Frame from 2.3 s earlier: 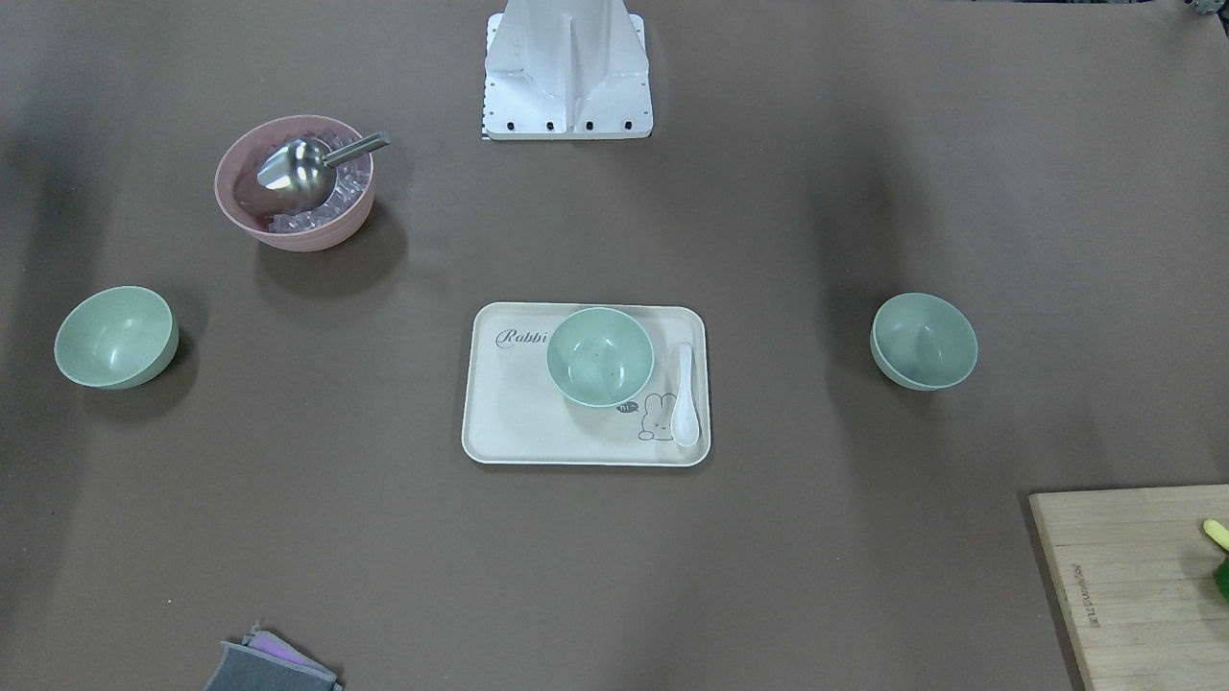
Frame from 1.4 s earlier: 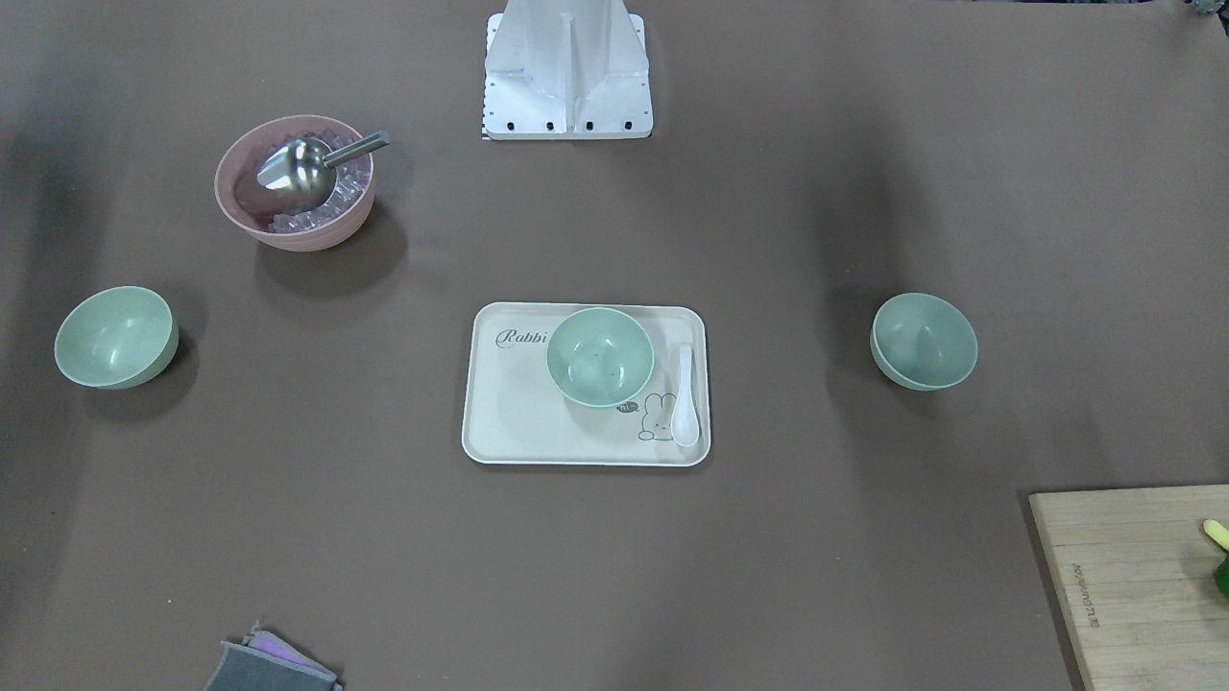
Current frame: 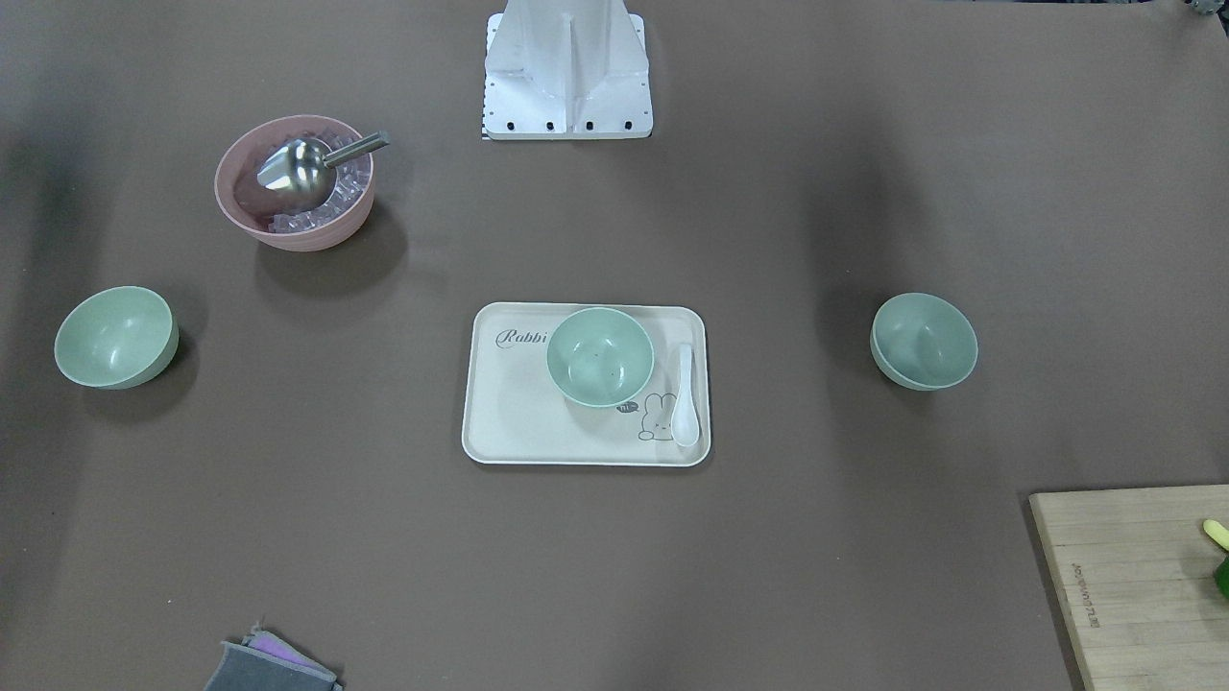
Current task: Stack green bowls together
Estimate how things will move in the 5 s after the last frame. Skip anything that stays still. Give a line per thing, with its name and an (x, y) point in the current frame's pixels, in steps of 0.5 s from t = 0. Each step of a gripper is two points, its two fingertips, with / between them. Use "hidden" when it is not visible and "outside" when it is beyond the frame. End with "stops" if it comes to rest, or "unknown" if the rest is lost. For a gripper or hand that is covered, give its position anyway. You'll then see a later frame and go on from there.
green bowl: (117, 338) (117, 338) (117, 338) (117, 338) (117, 338) (118, 339) (123, 345) (128, 350) (238, 379) (408, 379) (519, 366)
robot's left gripper: outside outside outside outside outside outside outside outside (1202, 292)/(1138, 281) (1100, 320)/(1038, 311) (1076, 325)/(1012, 317)
robot's right gripper: outside outside outside outside (69, 357)/outside (112, 365)/(39, 378) (102, 363)/(54, 371) (88, 366)/(80, 367) (172, 389)/(168, 389) (380, 385)/(377, 385) (524, 370)/(520, 370)

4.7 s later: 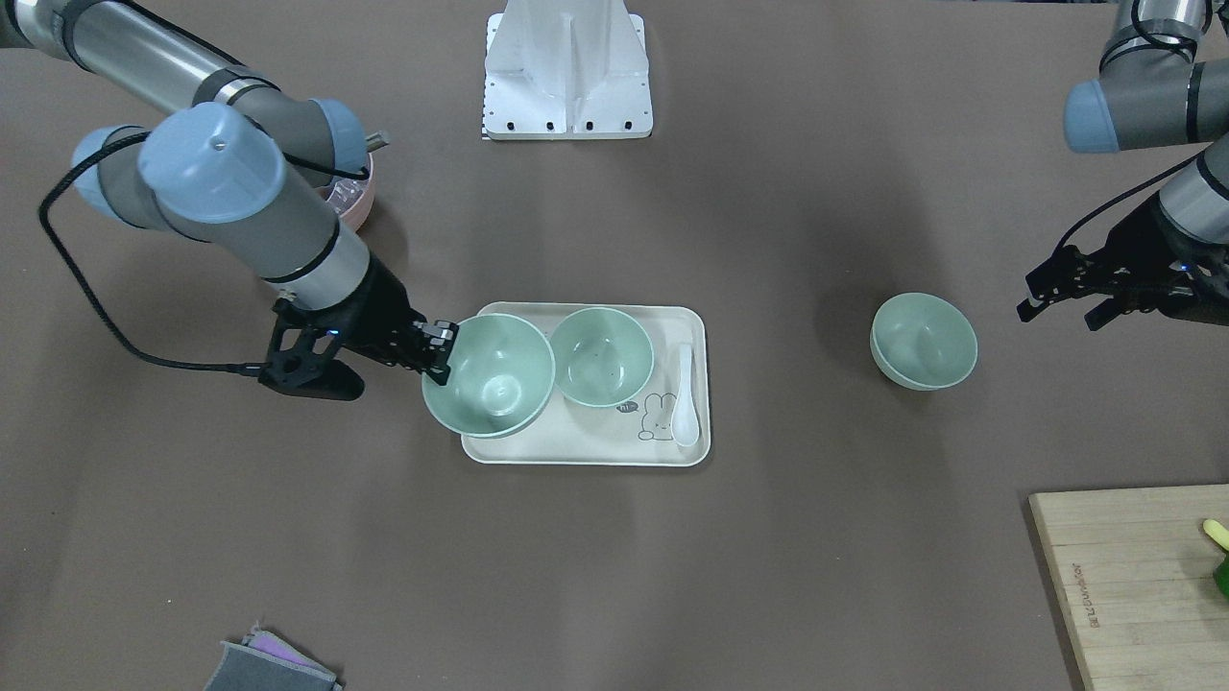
green bowl: (488, 374) (542, 360) (597, 346) (609, 345) (604, 349) stops
green bowl: (924, 342) (924, 342) (924, 342) (924, 342) (924, 342) (924, 342) (924, 342) (919, 343) (875, 343) (752, 334) (657, 330)
robot's left gripper: (1085, 326)/(1021, 317) (1075, 323)/(1012, 315) (1074, 321)/(1013, 318) (1073, 321)/(1012, 319) (1063, 322)/(1004, 322) (1017, 326)/(959, 331) (1003, 336)/(949, 341) (977, 342)/(954, 345) (935, 339)/(932, 339) (835, 344)/(833, 344) (688, 326)/(685, 326)
robot's right gripper: (444, 378)/(441, 378) (557, 357)/(553, 357) (567, 345)/(563, 345) (562, 343)/(558, 343) (583, 325)/(537, 326) (479, 329)/(410, 330) (366, 346)/(297, 348) (333, 354)/(262, 357) (315, 360)/(244, 362) (225, 368)/(151, 373) (173, 374)/(98, 380)

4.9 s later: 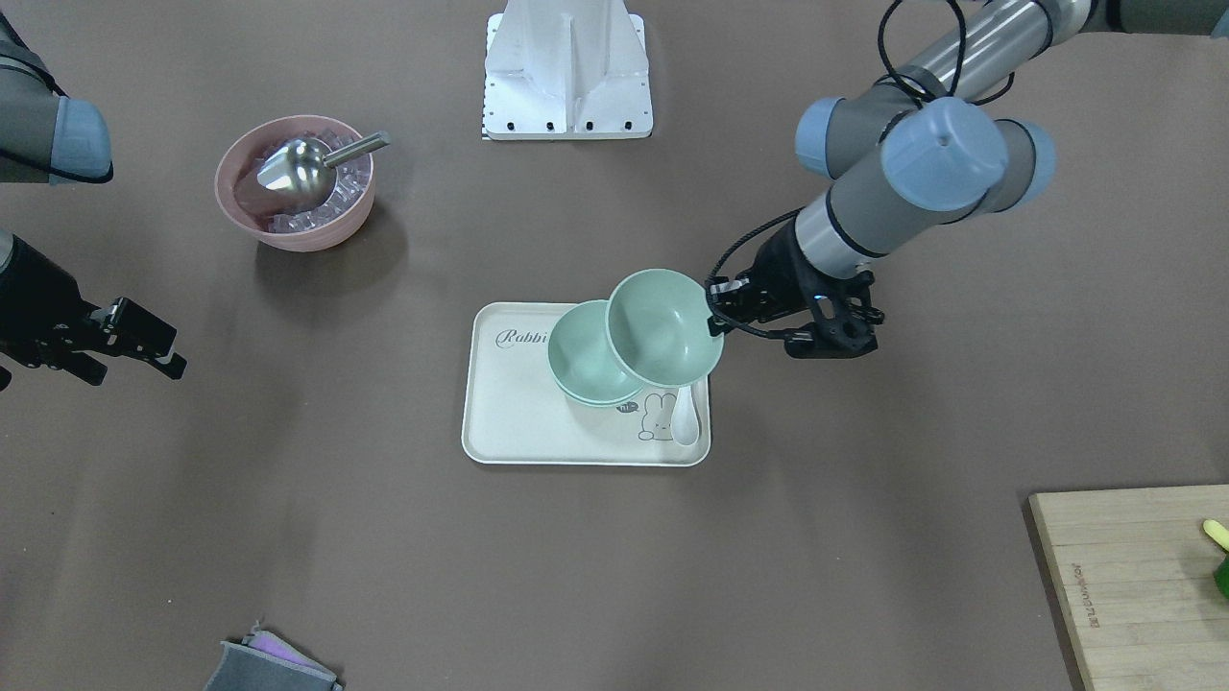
green bowl: (664, 328) (638, 336) (612, 343) stops
robot's left gripper: (720, 330)/(717, 330) (657, 326)/(654, 326) (652, 326)/(647, 326) (680, 326)/(625, 318) (813, 314)/(744, 304) (1103, 309)/(1019, 288) outside/(1227, 263) outside outside outside outside
robot's right gripper: (182, 372)/(108, 378) (140, 378)/(64, 386) (123, 379)/(47, 387) (109, 380)/(33, 387) (10, 393)/outside outside outside outside outside stops

